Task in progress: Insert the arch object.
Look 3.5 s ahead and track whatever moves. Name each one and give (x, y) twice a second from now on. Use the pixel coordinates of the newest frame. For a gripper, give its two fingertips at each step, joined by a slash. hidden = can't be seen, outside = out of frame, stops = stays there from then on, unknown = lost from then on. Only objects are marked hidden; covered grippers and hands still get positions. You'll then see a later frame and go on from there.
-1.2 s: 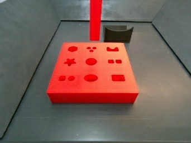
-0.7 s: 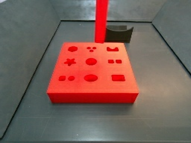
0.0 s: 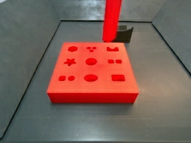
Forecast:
red arch-shaped peg: (112, 17) (115, 19) (118, 21) (120, 23) (119, 24) (118, 26) (117, 26) (118, 28)
robot gripper: outside outside outside (125, 13)/(124, 12) (123, 14)/(122, 13) (121, 16)/(120, 14) (120, 17)/(119, 16) (121, 18)/(121, 17)

